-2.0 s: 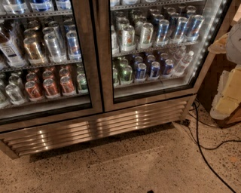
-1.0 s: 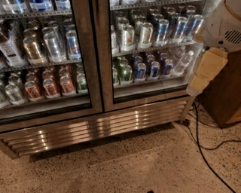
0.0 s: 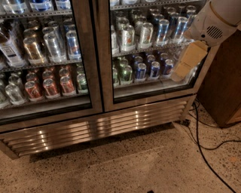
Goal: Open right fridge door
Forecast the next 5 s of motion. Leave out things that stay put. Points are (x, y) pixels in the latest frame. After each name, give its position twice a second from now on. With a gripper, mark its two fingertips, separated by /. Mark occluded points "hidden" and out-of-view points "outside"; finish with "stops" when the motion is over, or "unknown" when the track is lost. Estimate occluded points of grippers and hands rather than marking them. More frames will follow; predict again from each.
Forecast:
robot gripper: (175, 78)/(184, 35) (167, 71)/(177, 32) (158, 64)/(170, 29) (151, 58)/(164, 25) (145, 49)/(159, 17) (136, 38)/(153, 8) (127, 27)/(145, 0) (124, 26)/(141, 0) (116, 26)/(132, 0) (109, 23)/(125, 0) (98, 16)/(113, 0)

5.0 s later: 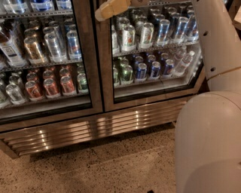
robot gripper: (98, 16)/(113, 0) (96, 14)/(110, 0) (95, 14)/(107, 0) (94, 15)/(105, 0) (93, 17)/(102, 0) (93, 20)/(98, 0) (92, 23)/(96, 0) (92, 23)/(95, 0) (92, 23)/(95, 0) (86, 19)/(91, 3) (86, 15)/(91, 5)

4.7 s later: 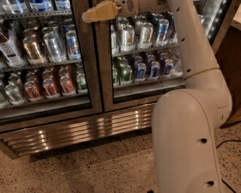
robot gripper: (84, 18)/(90, 3) (87, 13)/(92, 6) (88, 11)/(92, 7) (88, 11)/(92, 7) (85, 17)/(92, 4) (88, 20)/(93, 1) (88, 18)/(93, 3) (86, 14)/(92, 6) (88, 11)/(92, 7) stops

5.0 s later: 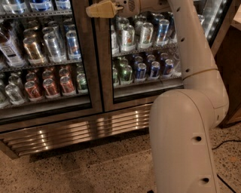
steel-framed glass fridge door: (157, 47) (157, 47) (157, 47) (157, 47) (157, 47) (140, 48) (122, 49) stops
robot gripper: (87, 11)/(92, 7) (89, 19)/(93, 2) (87, 20)/(93, 1) (86, 16)/(92, 4) (87, 11)/(92, 7) (86, 11)/(91, 8) (85, 12)/(89, 8) (89, 9)/(93, 6) (101, 0)/(105, 0) (88, 4)/(92, 2) (80, 9)/(84, 3)

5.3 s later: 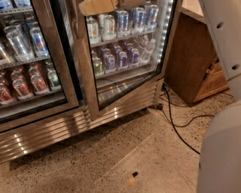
robot gripper: (80, 9)/(84, 3) (68, 7)/(71, 2) (61, 12)/(64, 7) (52, 28)/(54, 23) (48, 34)/(50, 28) (35, 56)/(36, 51) (29, 64)/(31, 59) (32, 72)/(32, 67) (33, 83)/(32, 77) (34, 90)/(32, 84) (37, 89)/(35, 83)

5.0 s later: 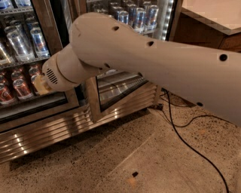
robot gripper: (37, 89)/(35, 83) (51, 93)/(50, 88) (70, 80)/(70, 75) (69, 75)/(69, 70) (68, 61)/(68, 56) (64, 49)/(64, 44) (53, 45)/(53, 40) (49, 45)/(49, 40) (32, 45)/(32, 40) (9, 46)/(9, 40) (0, 40)/(0, 34)

